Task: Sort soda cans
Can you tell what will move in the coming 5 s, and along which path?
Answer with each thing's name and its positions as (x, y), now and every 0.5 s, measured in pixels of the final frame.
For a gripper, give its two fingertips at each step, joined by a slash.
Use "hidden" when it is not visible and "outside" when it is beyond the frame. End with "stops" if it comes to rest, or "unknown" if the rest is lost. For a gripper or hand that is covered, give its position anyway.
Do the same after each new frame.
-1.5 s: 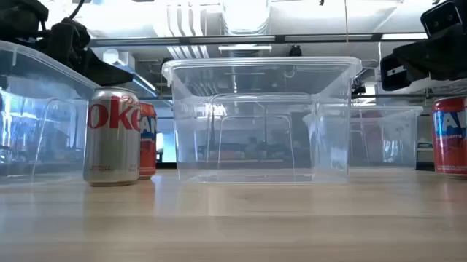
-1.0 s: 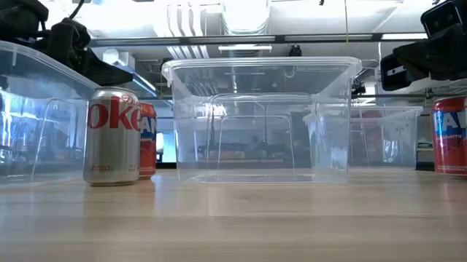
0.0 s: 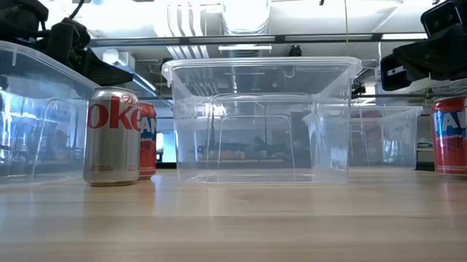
clear plastic bin: (38, 115) (37, 115) (36, 115) (35, 115) (35, 115) (35, 115) (35, 114) (36, 114) (37, 113) (39, 111) (42, 102)
left gripper: (132, 79)/(134, 76) (132, 69)/(134, 66) (132, 60)/(134, 57) (132, 51)/(134, 48) (129, 22)/(131, 19) outside outside outside outside outside outside
right gripper: (393, 50)/(394, 54) (393, 50)/(394, 54) (393, 50)/(394, 54) (393, 50)/(394, 54) (385, 24)/(387, 28) (369, 0)/(371, 3) (320, 5)/(319, 10) (296, 8)/(285, 26) (297, 8)/(285, 28) stops

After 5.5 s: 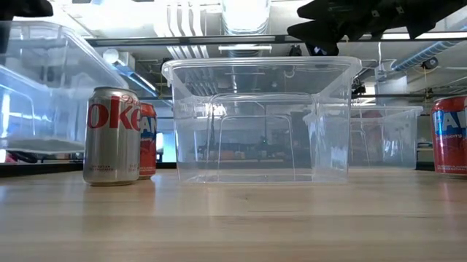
clear plastic bin: (50, 89) (82, 55) (125, 31) (169, 70) (170, 103) (167, 116) (163, 124) (160, 132) stops
clear plastic bin: (262, 119) (262, 119) (262, 119) (262, 119) (262, 119) (262, 119) (262, 119) (262, 119) (265, 119) (269, 118) (275, 112)
left gripper: (1, 52)/(5, 52) outside outside (159, 40)/(162, 39) (161, 75)/(164, 74) (160, 85)/(164, 84) (158, 89)/(162, 88) (157, 92)/(160, 92) (154, 82)/(158, 81) (152, 69)/(157, 67) (152, 65)/(156, 64)
right gripper: (296, 11)/(287, 30) (296, 11)/(287, 30) (292, 17)/(283, 33) (280, 7)/(274, 25) outside outside outside (298, 47)/(334, 41) (316, 64)/(347, 58) (337, 85)/(363, 81) (333, 82)/(352, 79)

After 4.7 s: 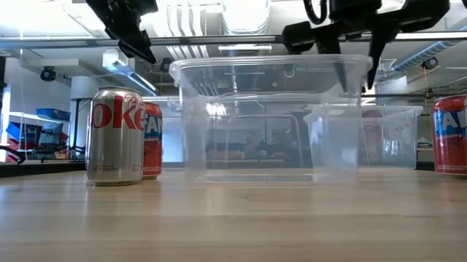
clear plastic bin: (271, 118) (278, 108) (286, 97) (284, 109) (268, 129) (255, 133) stops
left gripper: (151, 63)/(156, 62) (152, 66)/(156, 65) (153, 69)/(157, 67) (154, 78)/(157, 77) (151, 81)/(154, 79) (146, 74)/(149, 73) (145, 74)/(149, 73) (145, 73)/(149, 72) (146, 72)/(150, 71) (156, 65)/(160, 63) (173, 55)/(177, 53)
right gripper: (346, 93)/(369, 90) (325, 74)/(340, 72) (303, 55)/(311, 54) (275, 71)/(278, 71) (250, 104)/(253, 103) (236, 109)/(239, 108) (232, 105)/(235, 104) (239, 75)/(242, 74) (245, 38)/(248, 39) (277, 37)/(288, 37) (298, 55)/(310, 56)

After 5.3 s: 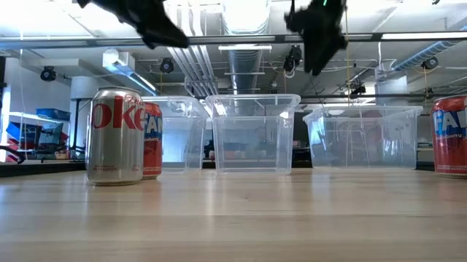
clear plastic bin: (363, 136) (361, 134) (360, 132) (358, 127) (357, 121) (355, 114) (358, 126) (351, 130) (345, 132) (338, 132) (339, 132)
left gripper: (186, 48)/(190, 45) (189, 49)/(192, 43) (192, 50)/(193, 40) (190, 44)/(189, 31) (184, 31)/(182, 18) (179, 19)/(174, 4) outside outside outside outside outside
right gripper: (306, 73)/(315, 76) (307, 91)/(313, 93) (308, 110)/(312, 110) (317, 110)/(320, 110) (333, 99)/(336, 99) (349, 88)/(352, 88) (355, 100)/(360, 101) (351, 100)/(359, 102) (348, 100)/(358, 104) (354, 102)/(361, 105) (356, 102)/(363, 105)

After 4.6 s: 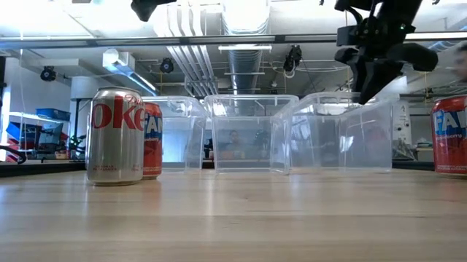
right gripper: (355, 102)/(362, 105) (356, 102)/(364, 105) (357, 103)/(365, 105) (361, 104)/(368, 106) (360, 102)/(369, 105) (357, 98)/(363, 100) (357, 98)/(363, 100) (358, 99)/(364, 101) (358, 99)/(365, 101) (356, 97)/(365, 99) (313, 66)/(318, 69)

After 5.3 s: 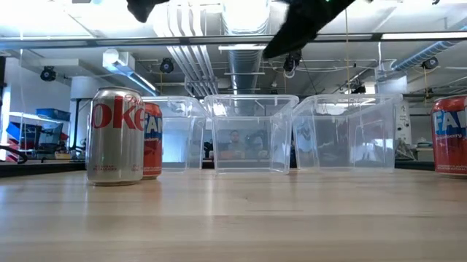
left gripper: outside (169, 6)/(170, 2) outside outside outside outside outside outside (111, 73)/(121, 71) (115, 81)/(127, 79) (121, 95)/(136, 94)
right gripper: (263, 55)/(266, 59) (236, 91)/(240, 94) (241, 104)/(244, 108) (241, 105)/(244, 108) (244, 105)/(247, 108) (246, 106)/(250, 109) (248, 107)/(252, 110) (254, 85)/(258, 88) (263, 47)/(266, 51) (268, 36)/(272, 40) (271, 43)/(274, 47)

